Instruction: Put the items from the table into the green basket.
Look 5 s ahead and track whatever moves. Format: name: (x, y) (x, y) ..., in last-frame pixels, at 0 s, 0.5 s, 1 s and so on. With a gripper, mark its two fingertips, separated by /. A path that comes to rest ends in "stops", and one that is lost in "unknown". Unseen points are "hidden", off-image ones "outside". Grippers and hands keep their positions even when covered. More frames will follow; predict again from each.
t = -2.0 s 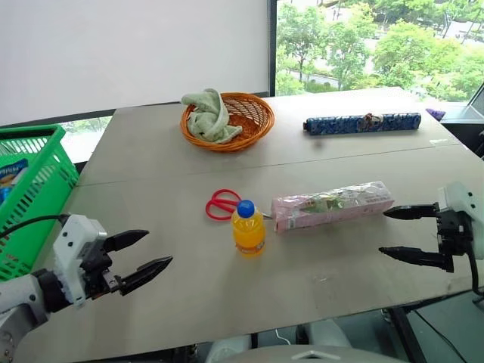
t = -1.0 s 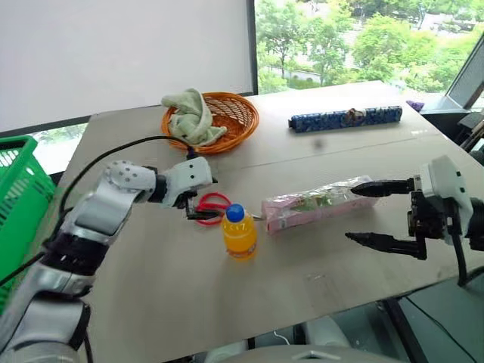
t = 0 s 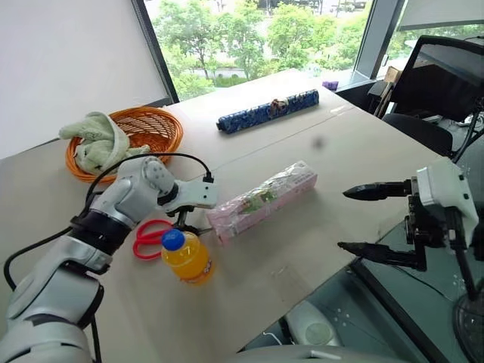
red-handled scissors: (164, 237) (161, 239) (163, 240) (160, 226) (158, 212) hidden hidden hidden hidden hidden hidden
long pink wrapped package: (262, 202) (260, 202) (262, 203) (272, 202) (282, 201) (305, 203) (324, 207) (316, 206) (293, 202) (286, 201) (280, 197)
orange juice bottle with blue cap: (187, 257) (185, 260) (186, 261) (196, 254) (206, 247) (227, 239) (245, 233) (237, 233) (217, 241) (211, 245) (208, 247)
left gripper: (192, 209)/(200, 232) (169, 227)/(166, 238) (168, 231)/(165, 240) (171, 214)/(171, 219) (174, 196)/(176, 199) (118, 137)/(131, 144) (78, 110)/(106, 121) (201, 104)/(225, 125) (260, 135)/(277, 161) (284, 166)/(296, 189) (279, 181)/(291, 202)
right gripper: (343, 194)/(337, 244) (340, 169)/(331, 214) (316, 157)/(317, 206) (307, 152)/(308, 202) (299, 147)/(299, 198) (284, 133)/(282, 186) (274, 122)/(270, 176) (314, 129)/(303, 173) (333, 140)/(318, 185) (361, 168)/(348, 209) (368, 173)/(355, 213)

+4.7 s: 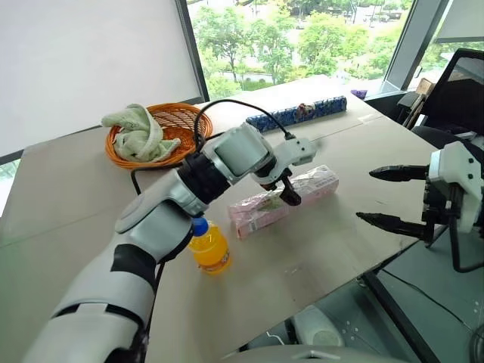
long pink wrapped package: (283, 201) (278, 195) (272, 153) (203, 81) hidden hidden hidden hidden (3, 172) hidden hidden
orange juice bottle with blue cap: (209, 247) (208, 247) (206, 249) (221, 242) (237, 234) (246, 230) (252, 227) (251, 228) (256, 227) (238, 229) (228, 232)
left gripper: (285, 180)/(299, 203) (276, 182)/(285, 202) (267, 144)/(275, 163) (203, 77)/(211, 86) outside outside outside outside (61, 138)/(83, 139) (188, 201)/(207, 224) (222, 218)/(236, 245)
right gripper: (369, 173)/(356, 213) (367, 172)/(354, 213) (363, 159)/(347, 202) (330, 134)/(316, 177) (299, 121)/(288, 165) (281, 114)/(270, 160) (258, 103)/(250, 152) (219, 80)/(218, 138) (235, 64)/(226, 117) (284, 99)/(272, 145) (318, 159)/(319, 205)

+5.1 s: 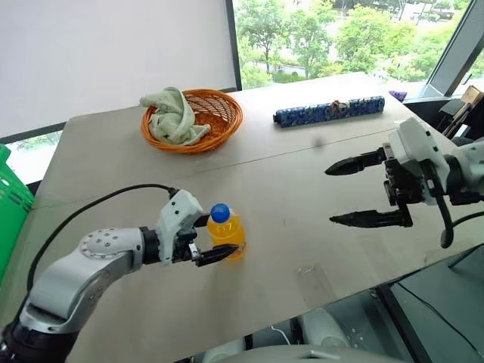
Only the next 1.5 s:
orange juice bottle with blue cap: (226, 232) (213, 203) hidden hidden
left gripper: (225, 219)/(239, 246) (219, 198)/(235, 215) outside outside
right gripper: (324, 172)/(329, 219) (309, 170)/(314, 218) (234, 103)/(225, 154) (241, 109)/(236, 160)

